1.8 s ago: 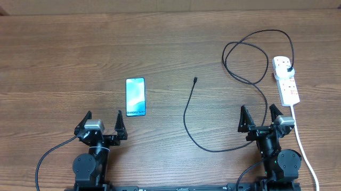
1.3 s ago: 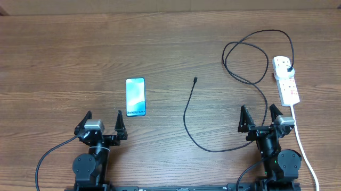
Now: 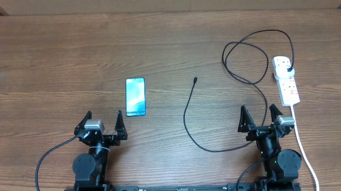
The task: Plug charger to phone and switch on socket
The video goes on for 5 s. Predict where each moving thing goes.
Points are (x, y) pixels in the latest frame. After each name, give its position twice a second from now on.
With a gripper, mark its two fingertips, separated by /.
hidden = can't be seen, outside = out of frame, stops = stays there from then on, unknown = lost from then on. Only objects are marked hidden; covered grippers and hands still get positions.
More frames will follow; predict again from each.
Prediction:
robot's left gripper: (92, 112)/(120, 112) (92, 112)/(120, 112) (92, 112)/(120, 112) (92, 112)/(120, 112) (92, 112)/(120, 112) (94, 112)/(122, 112) (90, 97)/(121, 99) (94, 86)/(124, 87) (100, 84)/(128, 83) (103, 85)/(129, 84) (100, 78)/(127, 76)

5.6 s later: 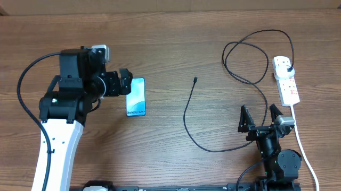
robot's left gripper: (104, 78)/(131, 76) (110, 79)/(136, 77) (106, 72)/(134, 69) (112, 72)/(137, 65) (126, 85)/(150, 80) (125, 90)/(149, 89) (126, 92)/(150, 91) (127, 95)/(149, 94) (127, 95)/(150, 93) (126, 103)/(149, 101) (127, 103)/(149, 101)

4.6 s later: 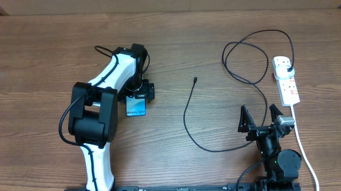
blue-screen smartphone: (135, 97) (136, 97) (136, 97) (136, 97) (136, 97) (136, 97) (137, 97) (137, 96) (137, 96) (138, 95) (142, 91)
robot's left gripper: (126, 103)/(149, 101) (127, 103)/(149, 100) (127, 103)/(150, 100) (127, 103)/(150, 100) (127, 103)/(150, 100) (127, 99)/(150, 95) (127, 99)/(148, 97) (128, 98)/(147, 96) (128, 98)/(146, 96) (129, 98)/(147, 95) (131, 91)/(150, 88)

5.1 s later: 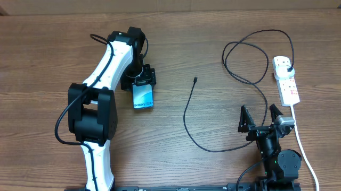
blue-screen smartphone: (142, 91) (155, 93) (159, 93) (161, 92) (162, 85) (160, 80) (160, 79) (161, 79) (161, 79) (161, 79) (164, 77)
robot's left gripper: (135, 91)/(154, 87) (150, 94)/(166, 87) (154, 94)/(169, 85) (158, 98)/(171, 85) (161, 93)/(171, 77) (162, 89)/(169, 71) (162, 89)/(169, 70) (163, 89)/(169, 70) (163, 89)/(169, 70) (163, 89)/(169, 70) (166, 85)/(171, 66)
robot's right gripper: (244, 107)/(271, 106) (244, 107)/(271, 106) (244, 107)/(271, 106) (244, 107)/(271, 106) (244, 107)/(271, 106) (244, 107)/(271, 106) (236, 111)/(260, 107) (235, 110)/(258, 108) (233, 107)/(256, 109) (227, 102)/(248, 105) (221, 96)/(237, 105)

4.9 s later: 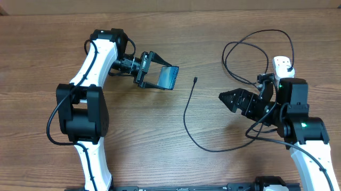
blue-screen smartphone: (164, 77) (164, 76) (159, 85) (159, 89) (161, 91) (161, 92) (161, 92) (164, 92) (186, 78) (218, 44) (212, 37)
robot's left gripper: (165, 86)/(171, 66) (166, 85)/(171, 65) (156, 94)/(163, 77) (157, 100)/(165, 85) (159, 100)/(167, 85) (161, 100)/(169, 84) (161, 100)/(169, 84) (161, 103)/(171, 81) (174, 75)/(187, 54) (189, 53)/(196, 34) (202, 38)/(206, 22)
robot's right gripper: (221, 97)/(238, 104) (219, 92)/(234, 103) (203, 84)/(216, 94) (177, 90)/(187, 98) (168, 93)/(174, 98) (170, 93)/(172, 96) (170, 93)/(171, 94) (171, 93)/(171, 93) (192, 79)/(192, 80) (223, 48)/(223, 48) (211, 43)/(211, 43)

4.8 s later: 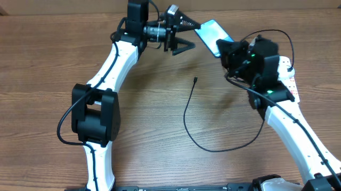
blue-screen smartphone: (215, 39) (208, 34) (208, 33) (207, 33) (205, 33) (194, 40) (168, 58) (136, 57) (127, 54) (132, 56) (133, 57)
robot's left gripper: (196, 44)/(201, 26) (203, 33)/(205, 23) (204, 30)/(205, 25) (205, 30)/(206, 25) (205, 28)/(205, 27) (202, 27)/(203, 27) (166, 54)/(167, 54) (132, 52)/(132, 52) (125, 50)/(126, 50) (131, 52)/(131, 52) (132, 53)/(132, 52)
robot's right gripper: (218, 44)/(218, 44) (210, 40)/(210, 40) (211, 39)/(211, 39) (208, 39)/(207, 39) (207, 38)/(207, 39) (207, 39)/(206, 50) (223, 61)/(231, 72) (216, 77)/(227, 84) (194, 70)/(202, 73) (190, 77)/(197, 81) (191, 81)/(197, 84)

